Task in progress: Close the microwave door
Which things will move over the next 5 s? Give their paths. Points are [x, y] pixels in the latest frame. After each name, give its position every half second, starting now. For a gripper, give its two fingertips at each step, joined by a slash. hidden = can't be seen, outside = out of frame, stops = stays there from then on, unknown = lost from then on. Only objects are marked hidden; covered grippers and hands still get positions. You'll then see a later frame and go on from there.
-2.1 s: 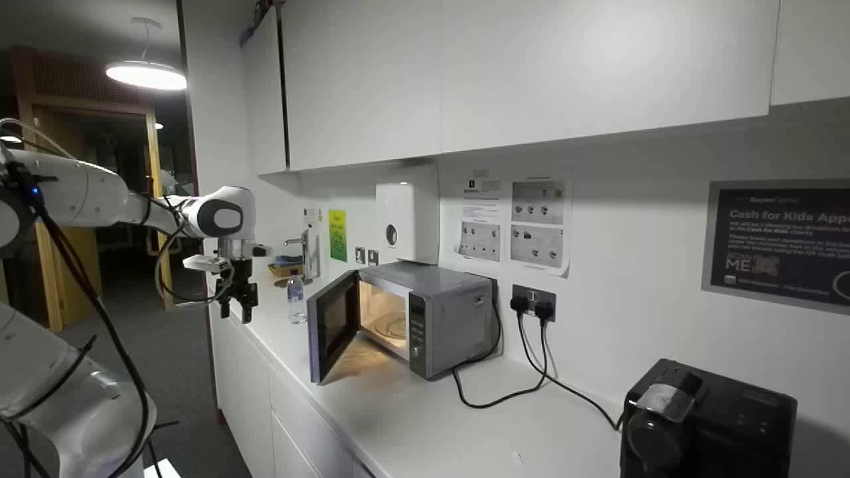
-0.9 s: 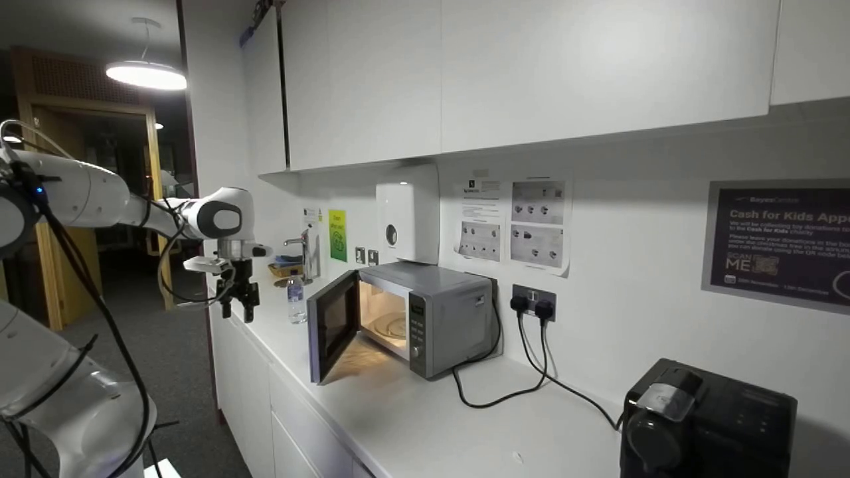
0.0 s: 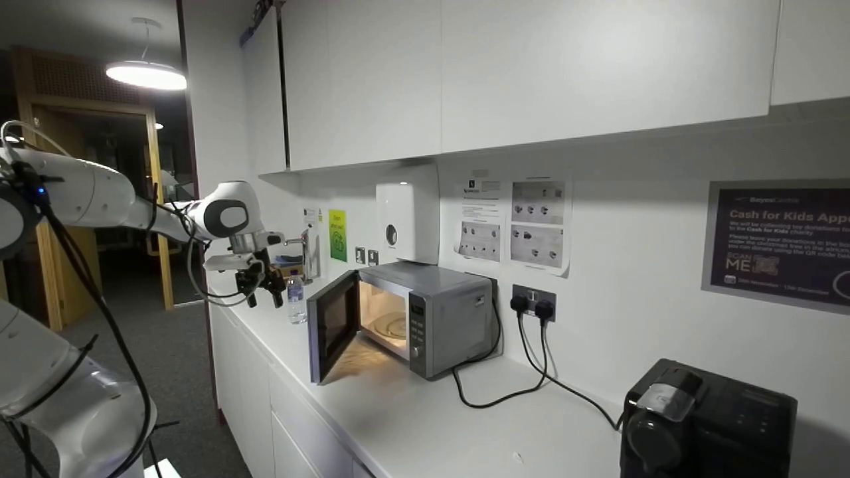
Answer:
gripper: [280, 306]/[256, 306] [286, 305]/[259, 303] [283, 312]/[255, 310] [288, 321]/[259, 318] [296, 324]/[268, 323] [306, 325]/[278, 324] [313, 325]/[287, 322] [317, 325]/[294, 322] [321, 325]/[299, 321] [328, 326]/[306, 322] [334, 328]/[314, 323]

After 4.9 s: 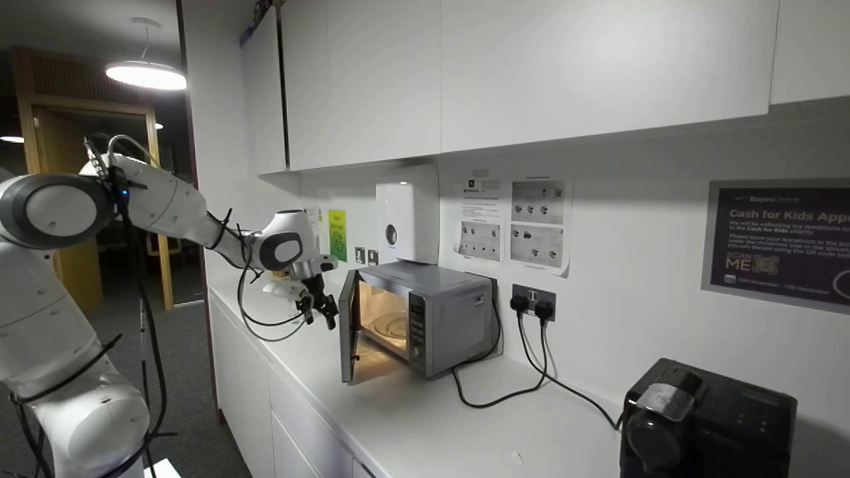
microwave door: [349, 323] [351, 323] [353, 323] [355, 323] [357, 323] [359, 323] [361, 323] [363, 322] stops
gripper: [333, 328]/[312, 323] [338, 326]/[318, 321] [341, 327]/[322, 321] [347, 328]/[330, 322] [349, 329]/[334, 321] [355, 328]/[343, 320] [360, 326]/[350, 316] [364, 325]/[354, 315] [367, 324]/[357, 315] [372, 325]/[362, 316] [377, 324]/[367, 315]

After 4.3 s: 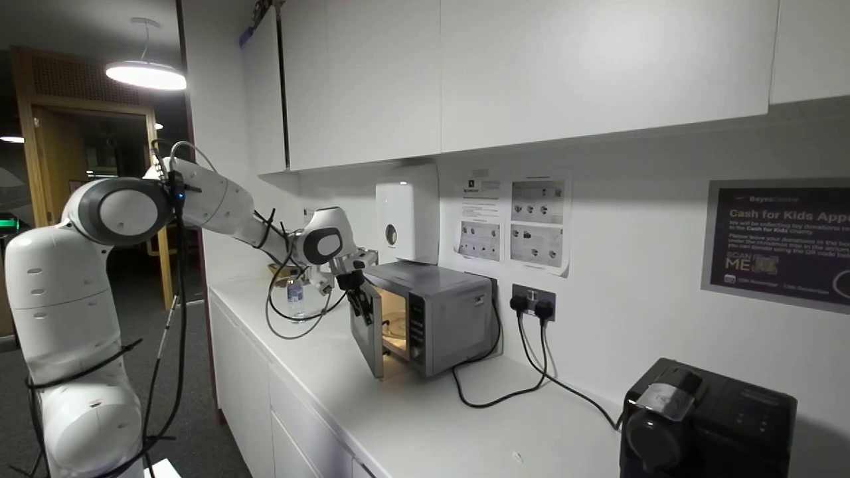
gripper: [370, 325]/[360, 316] [375, 324]/[365, 315] [380, 325]/[370, 316] [384, 323]/[373, 315] [386, 322]/[376, 313] [391, 321]/[380, 312] [392, 320]/[380, 312] [394, 318]/[380, 312] [395, 316]/[382, 311] [397, 316]/[382, 312] [404, 315]/[388, 315]

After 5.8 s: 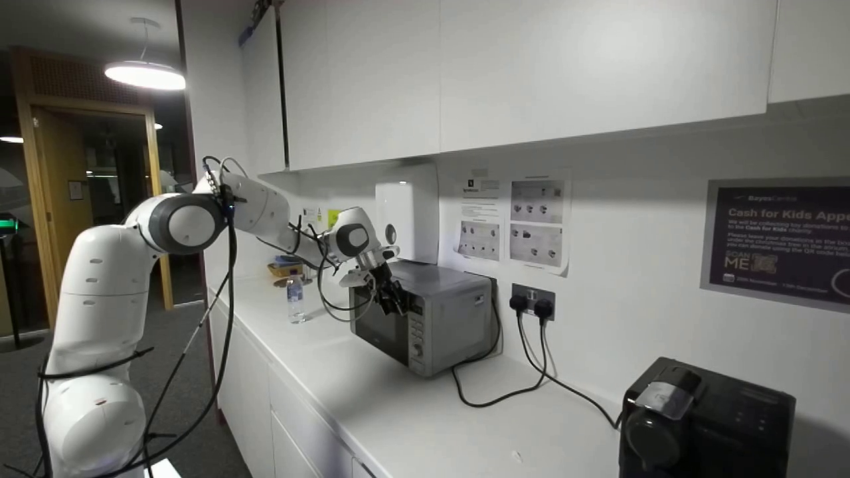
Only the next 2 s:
gripper: [405, 314]/[389, 314] [378, 317]/[362, 313] [343, 317]/[327, 313] [312, 320]/[295, 316] [286, 321]/[269, 318]

